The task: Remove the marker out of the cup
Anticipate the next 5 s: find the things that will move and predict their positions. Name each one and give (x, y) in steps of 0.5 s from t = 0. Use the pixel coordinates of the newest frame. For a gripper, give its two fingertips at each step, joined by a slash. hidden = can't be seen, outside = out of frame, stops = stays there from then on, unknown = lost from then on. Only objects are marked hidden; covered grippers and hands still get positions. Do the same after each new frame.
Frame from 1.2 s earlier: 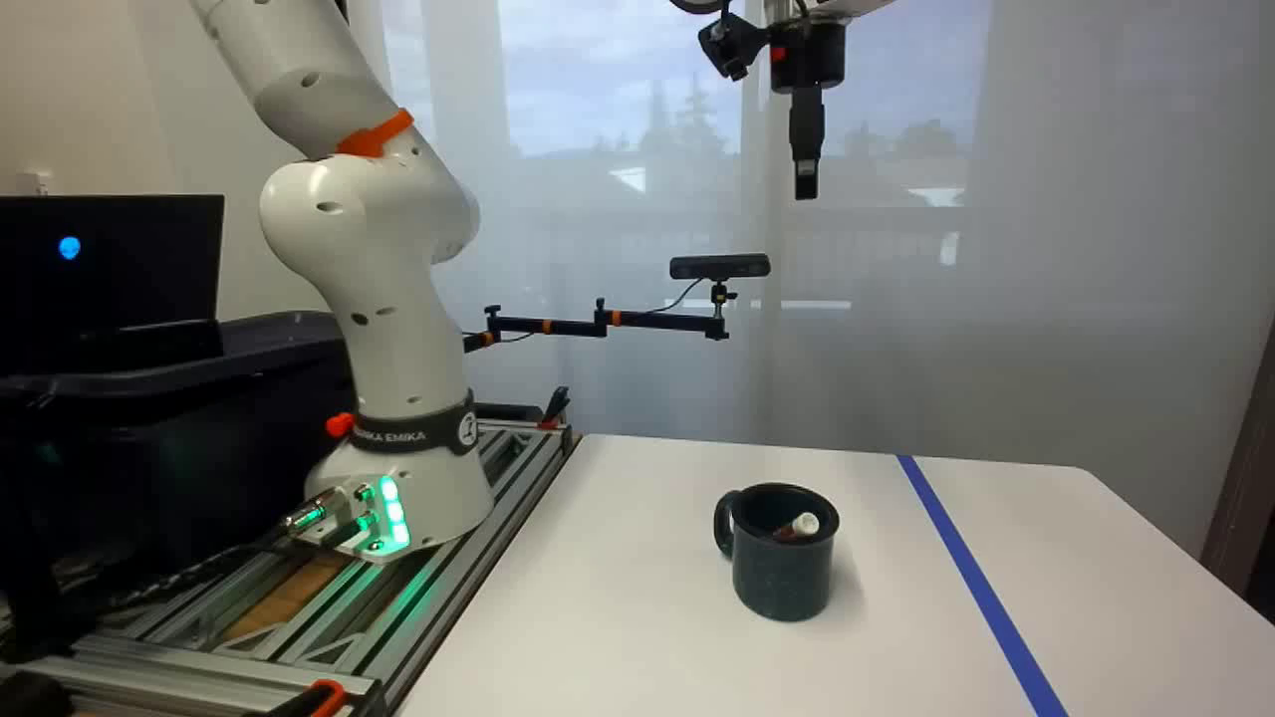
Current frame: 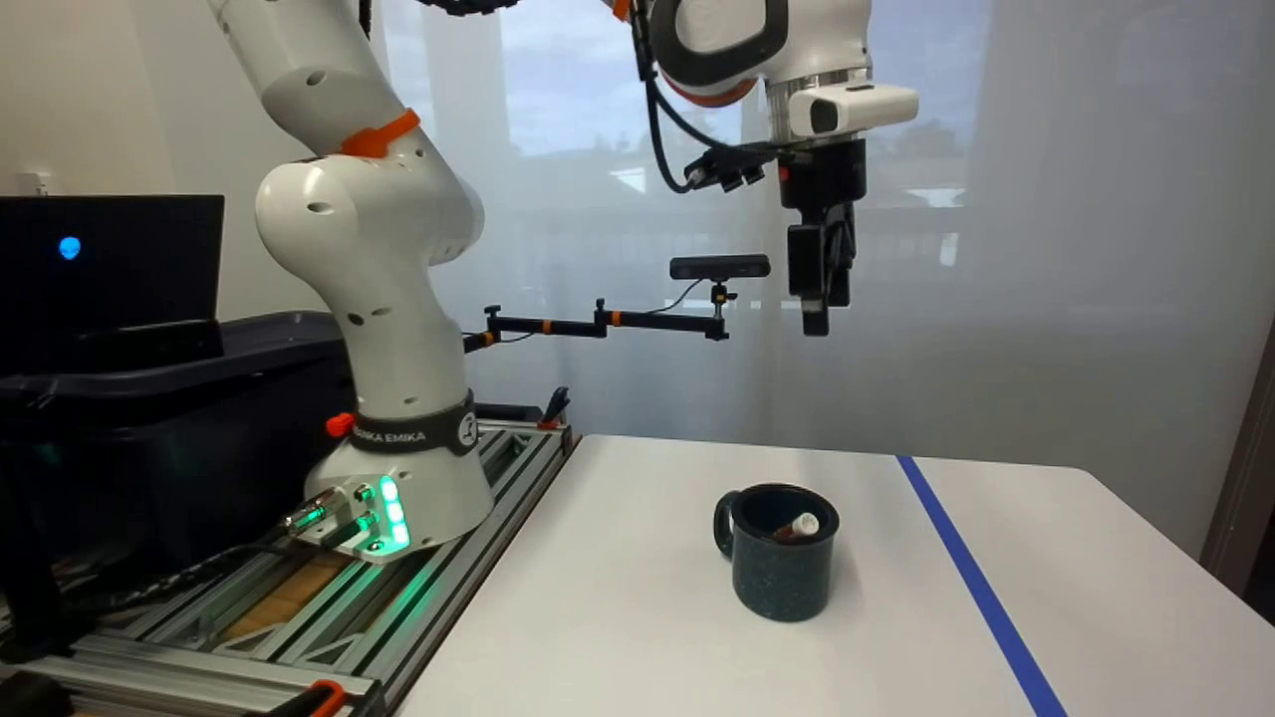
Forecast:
brown Expo marker: (779, 542) (779, 542) (779, 542) (779, 542) (779, 542) (779, 542) (780, 542) (784, 539) (794, 529) (808, 497) (823, 436)
dark green mug: (779, 550) (779, 550) (779, 550) (779, 550) (779, 550) (779, 550) (779, 550) (780, 549) (783, 543) (786, 533) (785, 524)
gripper: (818, 336)/(837, 309) (811, 351)/(832, 324) (802, 414)/(830, 384) (802, 451)/(842, 421) (784, 481)/(834, 454) (772, 504)/(820, 480) (785, 529)/(813, 512) (793, 535)/(816, 517) (808, 530)/(818, 522) (827, 497)/(834, 488) (843, 431)/(851, 421)

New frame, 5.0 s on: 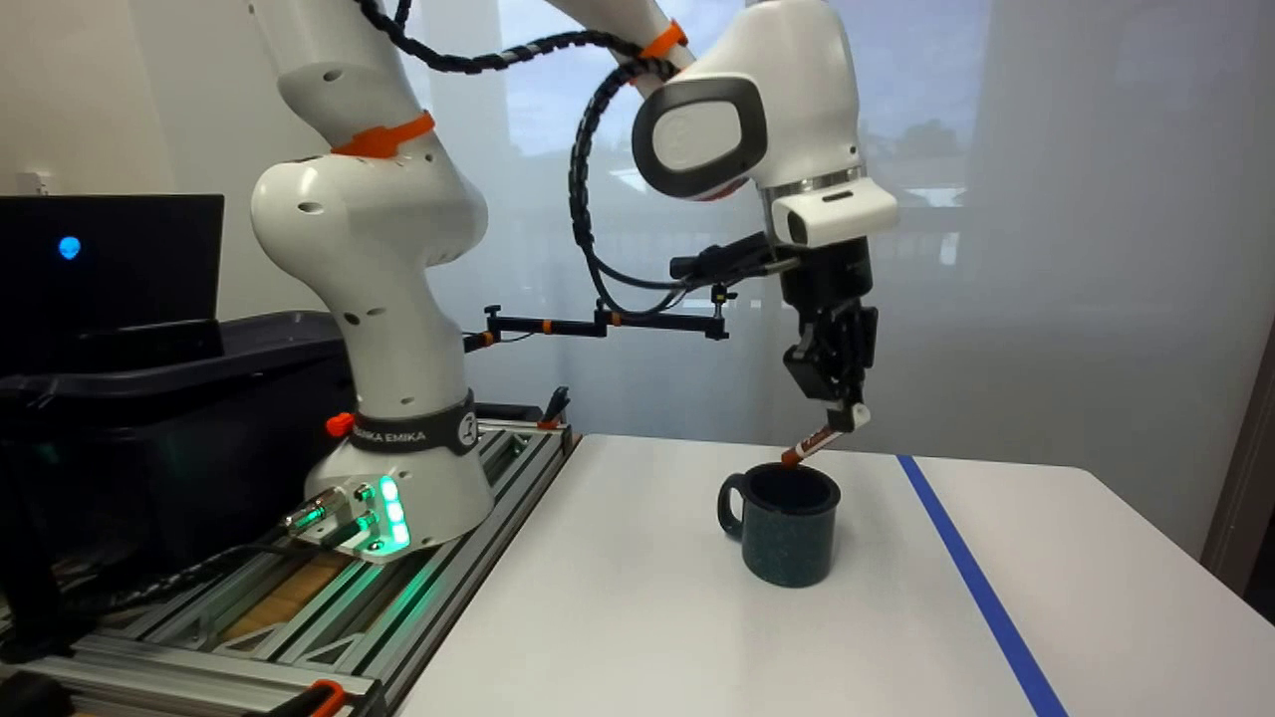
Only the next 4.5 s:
brown Expo marker: (823, 436) (765, 451) (720, 518) (708, 581) (753, 618) (777, 629) (777, 635) stops
gripper: (843, 431)/(851, 421) (780, 448)/(798, 436) (703, 542)/(722, 531) (722, 599)/(738, 587) (774, 634)/(787, 621) (811, 654)/(827, 632) (872, 584)/(886, 527) (819, 467)/(812, 430) (809, 448)/(805, 413) (808, 449)/(805, 414)

